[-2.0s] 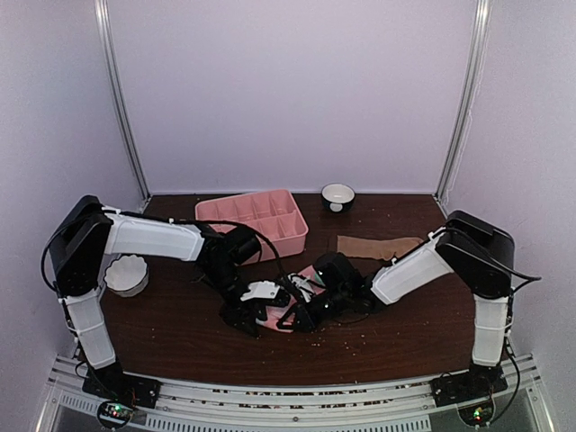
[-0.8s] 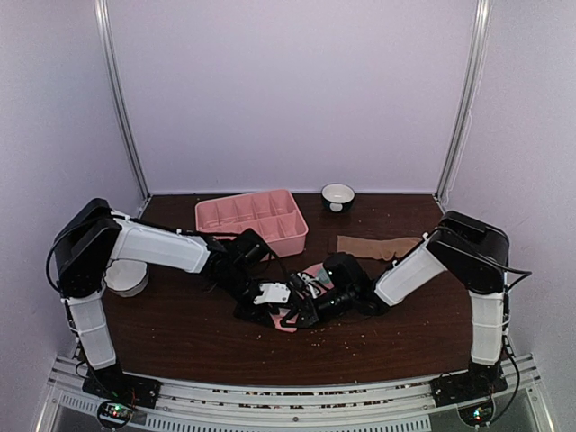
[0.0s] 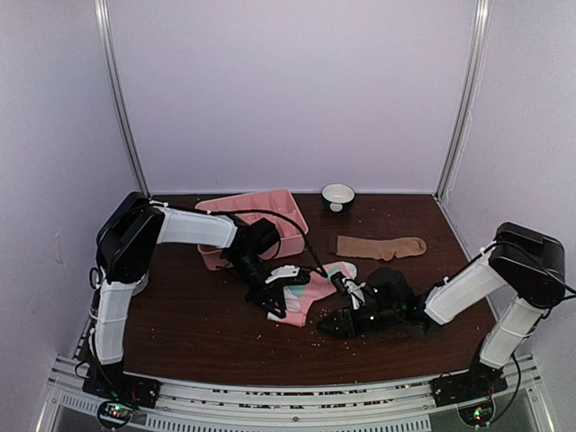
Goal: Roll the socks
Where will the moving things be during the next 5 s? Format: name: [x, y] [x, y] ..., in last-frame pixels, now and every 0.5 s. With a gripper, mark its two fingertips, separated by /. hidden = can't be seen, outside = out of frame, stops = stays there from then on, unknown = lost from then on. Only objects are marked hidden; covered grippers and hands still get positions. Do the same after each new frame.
pink and teal sock: [308, 291] [301, 303] [301, 304] [301, 305] [301, 303] [301, 302] [297, 304] [298, 302] stops
robot's left gripper: [283, 316]/[283, 317] [276, 330]/[275, 331] [277, 330]/[277, 331] [277, 331]/[277, 331] [277, 331]/[277, 332] [268, 305]/[261, 326] [252, 270]/[250, 304] [251, 258]/[253, 289] [258, 274]/[256, 309] [279, 307]/[273, 330] [281, 317]/[277, 327]
robot's right gripper: [318, 326]/[328, 321] [345, 297]/[373, 290] [307, 349]/[320, 322] [284, 341]/[286, 330] [284, 338]/[286, 329] [284, 334]/[285, 330] [285, 331]/[286, 329] [291, 330]/[292, 330] stops

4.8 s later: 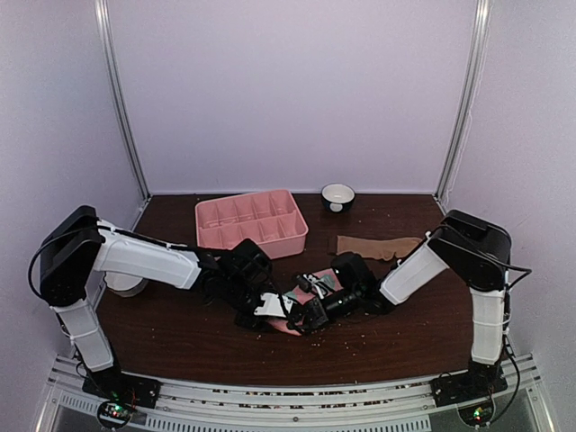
robot's left gripper: [281, 314]/[275, 330] [279, 321]/[278, 323] [272, 321]/[271, 323] [272, 330]/[272, 331] [274, 331]/[274, 332] [273, 331]/[273, 332] [273, 331]/[273, 332] [272, 325]/[271, 334] [266, 305]/[258, 331] [277, 321]/[268, 340] [276, 321]/[270, 334]
robot's right gripper: [291, 330]/[292, 330] [290, 326]/[294, 326] [320, 317]/[340, 310] [350, 299]/[379, 294] [319, 339]/[334, 316] [287, 340]/[294, 323] [286, 339]/[290, 329] [287, 336]/[289, 334] stops

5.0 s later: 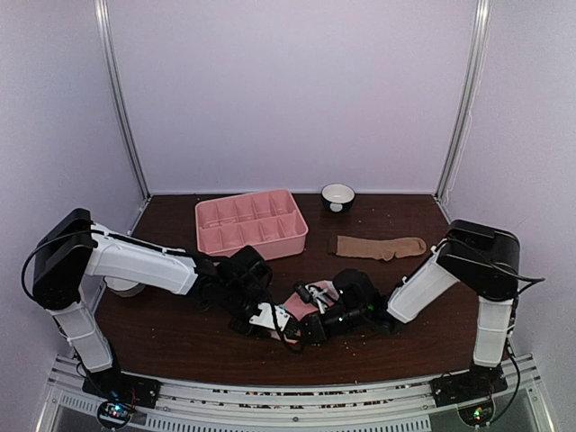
pink and teal sock: [301, 311] [311, 305] [295, 318] stops
robot's left gripper: [276, 321]/[270, 334] [289, 323]/[289, 325] [273, 339]/[273, 340] [273, 341]/[273, 342] [273, 341]/[273, 342] [273, 341]/[273, 342] [269, 338]/[265, 345] [265, 318]/[257, 334] [273, 326]/[265, 343] [262, 302]/[259, 316] [277, 316]/[271, 333]
robot's right gripper: [289, 337]/[290, 337] [306, 330]/[313, 326] [341, 309]/[363, 295] [342, 319]/[371, 296] [287, 357]/[297, 327] [281, 354]/[283, 336] [280, 343]/[281, 338] [289, 340]/[291, 337] [286, 340]/[287, 338] stops

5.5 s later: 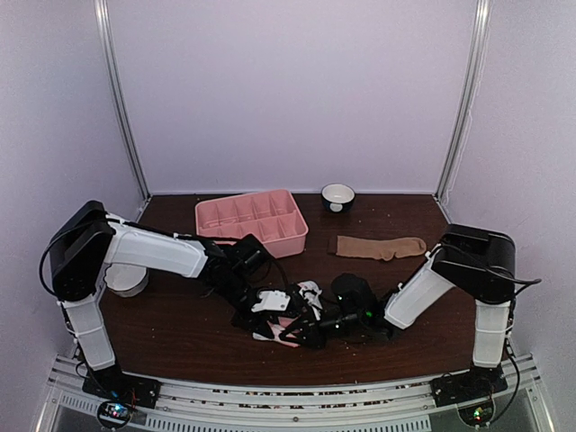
pink and teal sock: [291, 319] [293, 315] [293, 312] [291, 312] [290, 312] [289, 311] [287, 307] [284, 305] [285, 307] stops
robot's left gripper: [277, 326]/[273, 336] [282, 330]/[282, 332] [280, 325]/[279, 327] [278, 329]/[278, 330] [277, 328]/[277, 329] [276, 328]/[277, 329] [274, 328]/[273, 333] [255, 293]/[249, 321] [264, 296]/[255, 324] [274, 306]/[268, 326] [276, 312]/[274, 317]
robot's right gripper: [282, 339]/[284, 337] [292, 335]/[295, 331] [323, 321]/[347, 302] [331, 308]/[358, 287] [287, 351]/[295, 325] [281, 345]/[285, 327] [281, 333]/[284, 323] [279, 327]/[281, 322] [282, 321]/[283, 319] stops

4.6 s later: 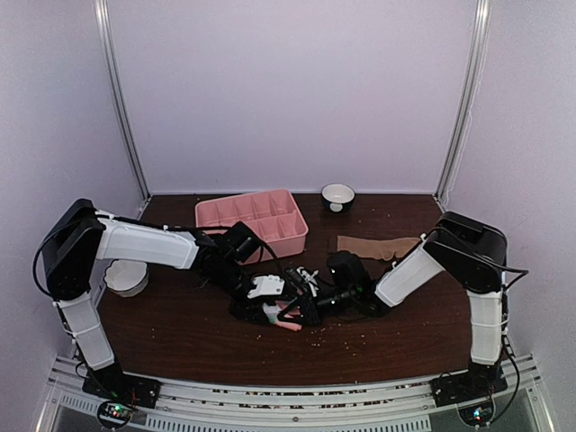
robot's left gripper: [274, 307]/[269, 324] [278, 312]/[277, 316] [281, 315]/[280, 317] [278, 321]/[278, 323] [277, 320]/[277, 321] [277, 319]/[277, 320] [256, 297]/[261, 320] [216, 239]/[234, 265] [267, 288]/[265, 312] [279, 302]/[278, 311] [283, 307]/[283, 311]
robot's right gripper: [281, 320]/[282, 318] [286, 319]/[290, 315] [303, 321]/[320, 308] [333, 289]/[359, 280] [314, 309]/[336, 291] [291, 322]/[303, 309] [296, 312]/[297, 311] [298, 314]/[299, 314] [290, 312]/[291, 311] [290, 312]/[291, 312] [293, 315]/[301, 312]

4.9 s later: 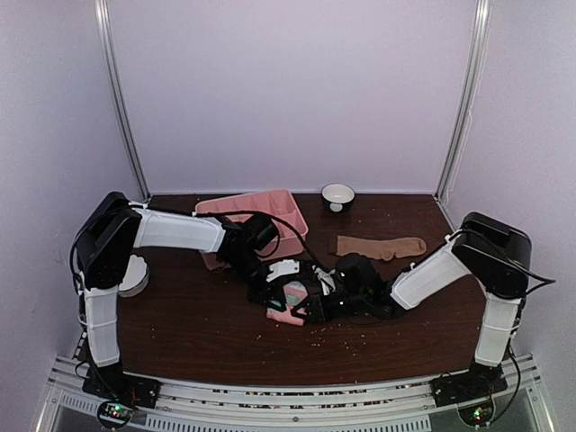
pink and teal sock: [288, 304] [289, 306] [288, 307] [286, 313] [284, 317] [277, 318] stops
robot's left gripper: [284, 305]/[284, 310] [283, 311]/[283, 313] [283, 313]/[283, 314] [281, 323]/[281, 324] [281, 324]/[281, 324] [273, 318]/[272, 325] [258, 302]/[253, 324] [266, 303]/[258, 330] [276, 298]/[270, 317] [273, 308]/[263, 329] [277, 308]/[275, 315]
robot's right gripper: [292, 314]/[298, 312] [304, 320]/[328, 301] [317, 315]/[344, 291] [293, 336]/[302, 308] [290, 341]/[292, 323] [285, 331]/[286, 325] [282, 329]/[283, 325] [280, 326]/[282, 324] [281, 324]/[283, 323] [283, 322]/[284, 322] [289, 322]/[293, 320]

